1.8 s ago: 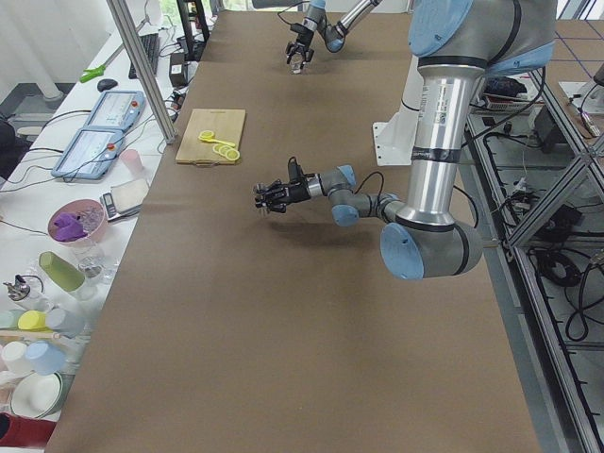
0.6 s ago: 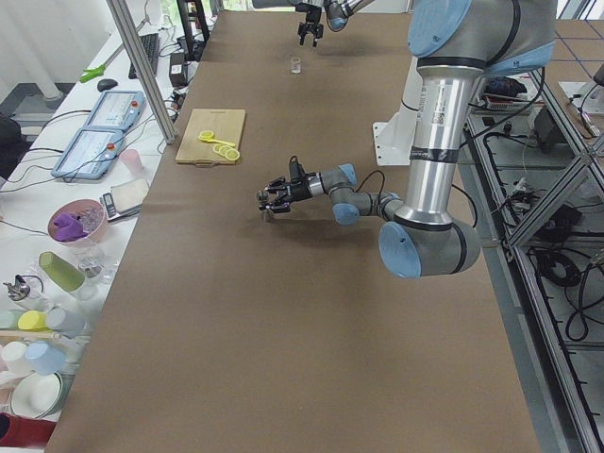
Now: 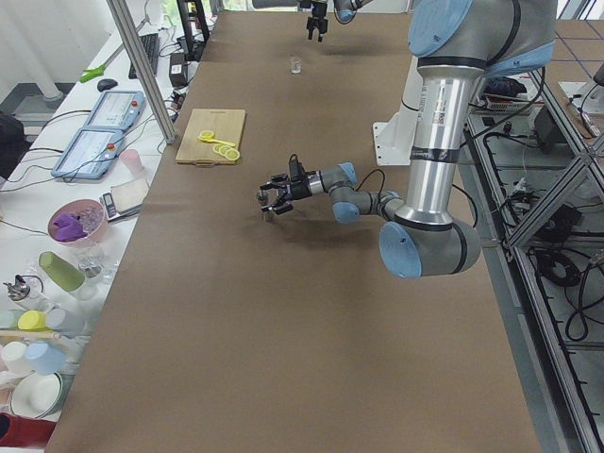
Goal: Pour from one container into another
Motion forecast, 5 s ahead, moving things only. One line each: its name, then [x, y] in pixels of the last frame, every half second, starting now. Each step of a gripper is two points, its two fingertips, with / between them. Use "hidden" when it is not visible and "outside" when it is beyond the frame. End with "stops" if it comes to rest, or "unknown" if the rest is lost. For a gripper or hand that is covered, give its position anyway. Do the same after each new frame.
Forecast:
robot's left gripper: [262, 209]/[261, 190] [260, 204]/[260, 185] [258, 195]/[258, 176] [250, 182]/[253, 165] [246, 169]/[253, 155] [253, 157]/[261, 146] [264, 154]/[272, 142] [265, 154]/[270, 141] [250, 163]/[255, 148] [234, 190]/[245, 172] [228, 243]/[243, 220]
robot's right gripper: [319, 43]/[310, 41] [323, 41]/[317, 36] [317, 32]/[314, 26] [326, 22]/[324, 14] [335, 3]/outside [336, 0]/outside [335, 2]/outside [336, 5]/outside [329, 6]/outside [326, 9]/[325, 1] [320, 10]/[320, 2]

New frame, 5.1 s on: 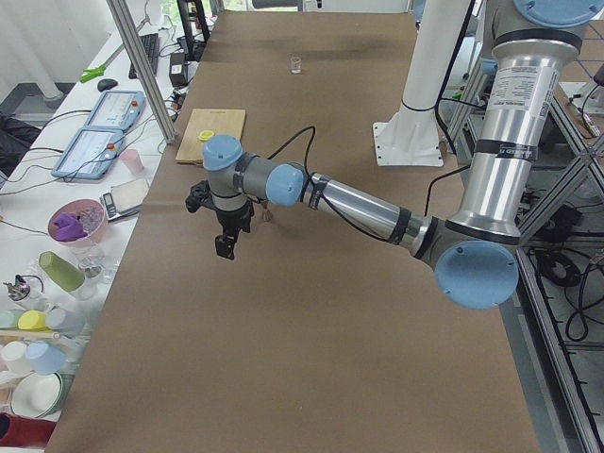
robot's left gripper: [231, 256]/[246, 232] [261, 297]/[275, 268] [286, 322]/[298, 291] [292, 329]/[301, 295] [291, 327]/[294, 292] [290, 330]/[292, 295] stops
robot's right gripper: [320, 9]/[321, 1] [324, 6]/outside [319, 6]/outside [317, 7]/outside [302, 14]/[303, 5] [300, 17]/[300, 9] [300, 16]/[301, 7] [299, 13]/[300, 5] stops

